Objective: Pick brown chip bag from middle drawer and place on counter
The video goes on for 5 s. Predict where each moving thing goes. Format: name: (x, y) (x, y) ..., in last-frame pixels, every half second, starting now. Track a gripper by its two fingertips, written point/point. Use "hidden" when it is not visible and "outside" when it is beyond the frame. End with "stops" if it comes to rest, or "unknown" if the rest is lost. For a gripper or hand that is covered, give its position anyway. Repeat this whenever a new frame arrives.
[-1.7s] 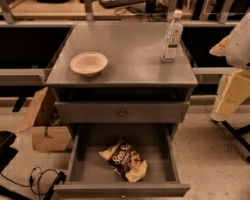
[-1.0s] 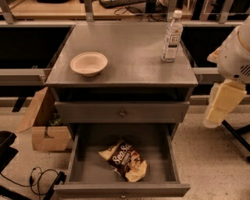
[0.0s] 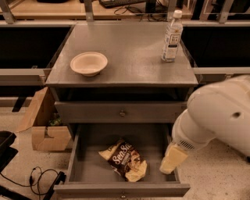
brown chip bag: (125, 160) (125, 160) (125, 160) (125, 160) (125, 160) (125, 160) (124, 160) (124, 161) (124, 161) (125, 164) (127, 168)
robot gripper with yellow fingers: (164, 171)/(169, 138) (153, 170)/(161, 142) (143, 168)/(152, 143) (133, 167)/(143, 141) (123, 164)/(132, 141) (120, 169)/(129, 145) (121, 169)/(128, 150) (122, 166)/(127, 154) (122, 164)/(126, 157) (123, 167)/(126, 161) (123, 170)/(127, 164)

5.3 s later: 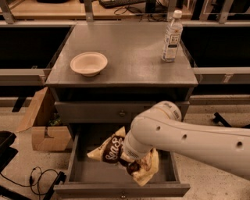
brown chip bag: (126, 155) (124, 128) (117, 96) (113, 86) (116, 76) (119, 59) (117, 36) (111, 13) (111, 6) (112, 6) (114, 6)
robot gripper with yellow fingers: (123, 158)/(127, 152) (120, 129)/(124, 123) (112, 95)/(116, 89) (107, 83)/(112, 78) (111, 74)/(116, 69) (113, 57)/(118, 52) (110, 35)/(115, 30) (107, 12)/(112, 7) (108, 4)/(112, 0) (110, 5)/(114, 1) (112, 6)/(116, 2)

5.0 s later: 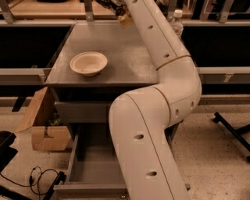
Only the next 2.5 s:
brown chip bag: (114, 6) (114, 14) (116, 36) stops
robot gripper with yellow fingers: (112, 6)/(116, 2) (112, 7)/(117, 1) (111, 9)/(119, 0) (107, 18)/(121, 0) outside outside

